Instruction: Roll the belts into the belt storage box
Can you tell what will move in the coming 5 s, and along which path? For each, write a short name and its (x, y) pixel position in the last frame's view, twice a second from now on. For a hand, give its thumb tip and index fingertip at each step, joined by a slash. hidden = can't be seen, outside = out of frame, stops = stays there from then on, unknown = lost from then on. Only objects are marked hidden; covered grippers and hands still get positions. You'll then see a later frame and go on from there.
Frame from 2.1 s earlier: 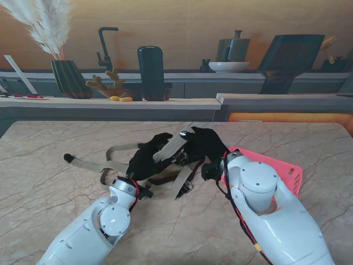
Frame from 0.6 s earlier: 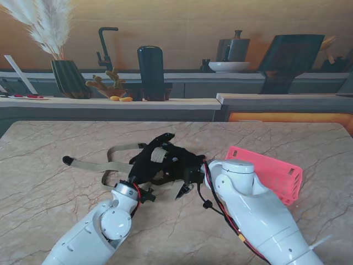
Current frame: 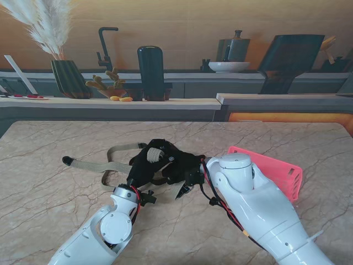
grey woven belt: (139, 161) (139, 158) (140, 157) (144, 158) (148, 159) (148, 158) (156, 155) (160, 152) (161, 151) (156, 155) (153, 157)
left hand: (172, 159)/(173, 146) (170, 150)/(168, 141) (171, 150)/(168, 141) (172, 153)/(171, 139) (173, 156)/(175, 137) (171, 157)/(173, 135) (181, 156)/(176, 132) (179, 158)/(174, 129) (176, 160)/(171, 127) (175, 158)/(169, 125) (175, 156)/(172, 127)
right hand: (163, 147)/(167, 144) (173, 161)/(171, 149) (180, 155)/(184, 151) (172, 158)/(177, 146) (165, 160)/(170, 141) (160, 157)/(167, 140) (175, 145)/(184, 129) (184, 135)/(194, 130) (188, 130)/(197, 132) (174, 138)/(180, 140) (165, 144)/(168, 142)

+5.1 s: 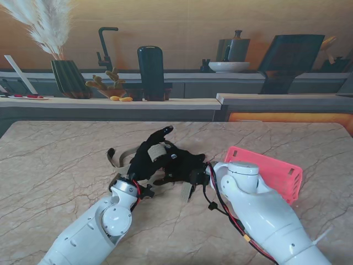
grey woven belt: (153, 157) (153, 159) (152, 155) (156, 156) (158, 156) (158, 156) (159, 157) (164, 157) (167, 153) (167, 152) (161, 154)
left hand: (175, 156)/(172, 128) (172, 156)/(172, 141) (172, 151)/(170, 142) (172, 155)/(172, 139) (173, 157)/(174, 137) (172, 158)/(173, 137) (173, 160)/(173, 138) (177, 160)/(172, 132) (177, 160)/(172, 129) stops
right hand: (164, 145)/(167, 142) (166, 151)/(169, 145) (171, 157)/(176, 152) (169, 159)/(177, 147) (160, 158)/(170, 143) (154, 153)/(164, 142) (158, 156)/(167, 142) (172, 152)/(181, 141) (182, 143)/(191, 136) (184, 139)/(193, 135) (172, 143)/(178, 144)

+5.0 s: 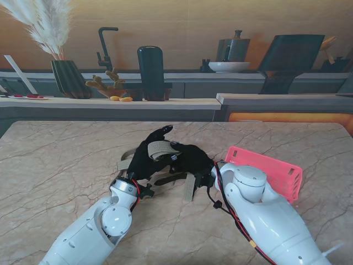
grey woven belt: (161, 154) (157, 155) (156, 156) (156, 153) (160, 154) (161, 156) (162, 157) (162, 158) (164, 157) (169, 156) (174, 155)
left hand: (175, 157)/(172, 126) (173, 155)/(171, 131) (172, 157)/(172, 144) (174, 156)/(169, 143) (173, 158)/(171, 138) (173, 161)/(172, 138) (172, 163)/(172, 140) (171, 164)/(171, 140) (172, 164)/(172, 138) (175, 164)/(174, 136) (178, 165)/(177, 136)
right hand: (172, 144)/(178, 144) (162, 144)/(165, 141) (166, 151)/(171, 149) (176, 156)/(180, 150) (172, 156)/(178, 148) (164, 157)/(173, 146) (160, 159)/(169, 146) (157, 160)/(166, 145) (161, 158)/(171, 143) (171, 154)/(181, 141) (182, 149)/(193, 138)

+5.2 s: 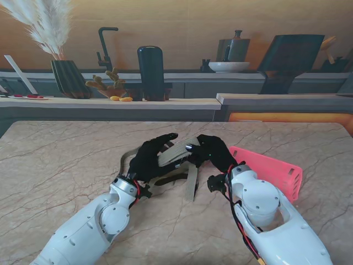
grey woven belt: (176, 154) (176, 151) (170, 153) (165, 154) (161, 155) (159, 155) (157, 155) (156, 155) (160, 155) (164, 156) (165, 158)
left hand: (179, 165)/(178, 135) (179, 161)/(177, 135) (176, 162)/(174, 135) (174, 161)/(173, 134) (174, 159)/(173, 131) (173, 159)/(171, 135) (171, 158)/(170, 141) (172, 159)/(170, 146) (176, 158)/(173, 145) (177, 160)/(175, 142) (175, 164)/(175, 141)
right hand: (186, 147)/(197, 137) (188, 143)/(197, 137) (181, 143)/(189, 143) (173, 145)/(179, 146) (164, 144)/(168, 142) (163, 145)/(166, 141) (164, 148)/(167, 142) (168, 153)/(171, 147) (176, 154)/(179, 149) (175, 155)/(179, 148) (163, 159)/(172, 148)

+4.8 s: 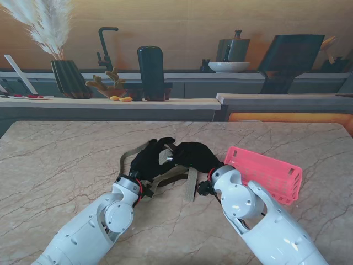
grey woven belt: (165, 157) (165, 160) (164, 162) (165, 161) (168, 160) (172, 158) (172, 157) (172, 159) (169, 162) stops
left hand: (176, 163)/(175, 140) (173, 167)/(175, 143) (172, 169)/(172, 145) (173, 169)/(172, 143) (175, 167)/(174, 140) (180, 168)/(180, 142) (181, 169)/(176, 147) (180, 171)/(174, 151) (177, 174)/(171, 155) (176, 176)/(170, 156) (178, 173)/(172, 153)
right hand: (168, 158)/(174, 149) (157, 161)/(168, 147) (157, 164)/(166, 150) (159, 163)/(168, 149) (165, 161)/(173, 147) (170, 158)/(179, 146) (172, 157)/(179, 146) (170, 156)/(176, 146) (164, 162)/(170, 149) (160, 168)/(168, 151) (158, 169)/(170, 150)

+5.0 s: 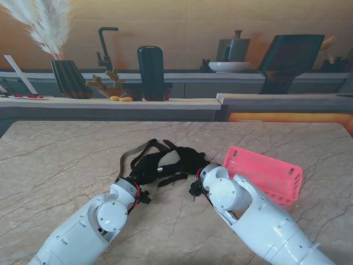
grey woven belt: (169, 161) (172, 159) (173, 159) (174, 159) (176, 158) (179, 157) (180, 155) (178, 155) (174, 155) (173, 152) (173, 152)
left hand: (178, 173)/(172, 153) (180, 172)/(174, 152) (181, 172)/(175, 151) (181, 171)/(175, 150) (180, 169)/(176, 145) (179, 167)/(177, 141) (179, 165)/(177, 139) (179, 165)/(178, 137) (179, 166)/(179, 136) (178, 162)/(175, 133) (178, 161)/(175, 135)
right hand: (158, 169)/(170, 150) (161, 168)/(171, 149) (164, 165)/(171, 147) (167, 162)/(172, 147) (177, 156)/(179, 146) (186, 149)/(185, 144) (193, 146)/(188, 143) (193, 144)/(186, 143) (186, 143)/(181, 144) (186, 141)/(181, 142) (186, 141)/(178, 142)

